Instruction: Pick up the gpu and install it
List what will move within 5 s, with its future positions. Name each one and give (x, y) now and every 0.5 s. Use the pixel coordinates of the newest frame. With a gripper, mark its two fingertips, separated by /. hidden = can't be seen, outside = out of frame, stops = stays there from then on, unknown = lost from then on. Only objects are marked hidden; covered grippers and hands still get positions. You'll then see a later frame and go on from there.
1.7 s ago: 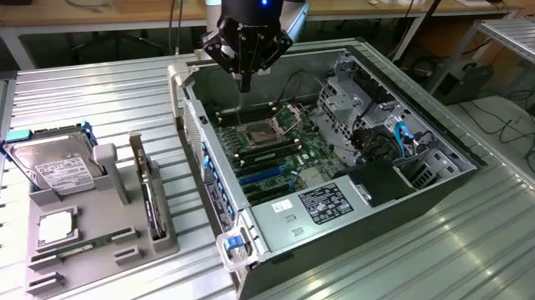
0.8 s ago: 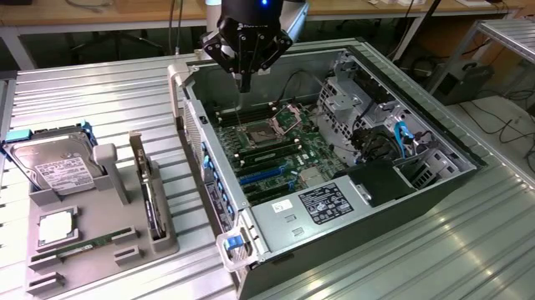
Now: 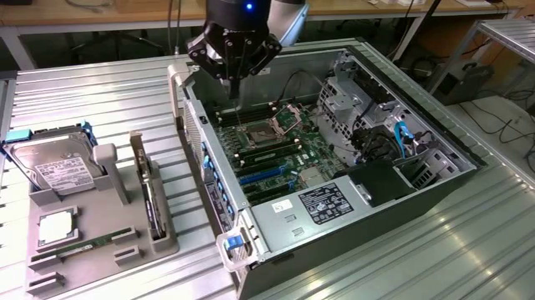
gripper: (233, 96)/(232, 96) (220, 102)/(219, 102) (194, 109)/(193, 109) (173, 115)/(172, 116) (150, 125)/(149, 125) (137, 135)/(136, 135) (136, 136)/(136, 136) (136, 136)/(136, 136) (136, 136)/(136, 136) (142, 135)/(131, 137) (146, 134)/(126, 138)

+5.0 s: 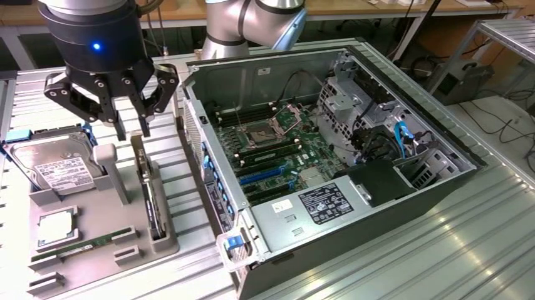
gripper: (146, 134)/(126, 138) (147, 137)/(127, 140) (148, 141)/(128, 145) (149, 146)/(130, 149) (151, 150)/(131, 154) (153, 157)/(133, 161) (155, 166)/(136, 170) (156, 172)/(138, 176) (157, 176)/(138, 180) (157, 180)/(139, 184) (156, 183)/(138, 187)

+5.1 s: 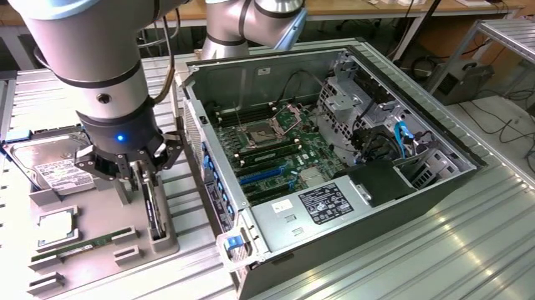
gripper: (156, 184)/(138, 188) (156, 187)/(139, 191) (157, 191)/(140, 195) (158, 195)/(141, 199) stops

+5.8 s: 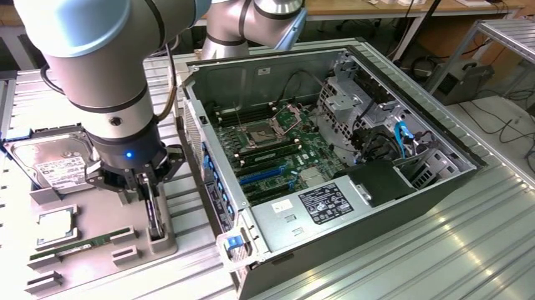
graphics card: (150, 191) (149, 188) (146, 182) (144, 174) (142, 166) (144, 154) (152, 140) (169, 124) (194, 112) (212, 108) (229, 105)
gripper: (156, 194)/(146, 197) (156, 192)/(145, 195) (153, 184)/(142, 187) (151, 176)/(140, 179) (150, 166)/(138, 169) (150, 155)/(138, 158) (158, 141)/(145, 144) (177, 122)/(163, 124) (202, 110)/(189, 112) (220, 106)/(207, 108) (239, 103)/(227, 105)

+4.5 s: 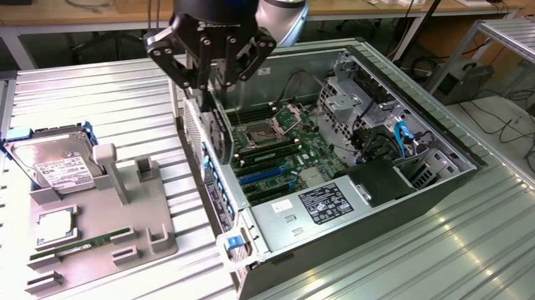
graphics card: (212, 108) (229, 105) (245, 102) (259, 101) (274, 100) (289, 98) (292, 98) stops
gripper: (220, 106)/(207, 108) (239, 103)/(227, 105) (254, 101)/(243, 103) (267, 100)/(256, 102) (279, 100)/(270, 101) (297, 102)/(288, 104) (303, 102)/(295, 104) stops

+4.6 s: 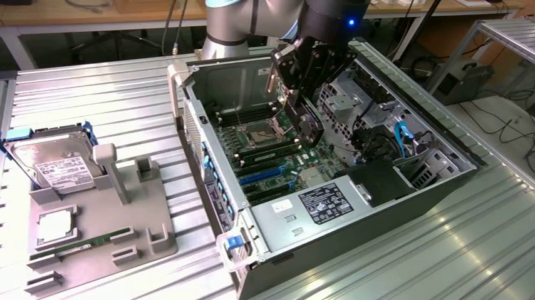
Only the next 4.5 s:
graphics card: (297, 98) (295, 101) (294, 103) (292, 105) (291, 107) (290, 109) (289, 111) (288, 112) stops
gripper: (303, 102)/(295, 104) (302, 103)/(295, 105) (302, 103)/(295, 107) (301, 104)/(295, 108) (300, 105)/(295, 110) (299, 107)/(295, 112) (299, 108)/(295, 113) stops

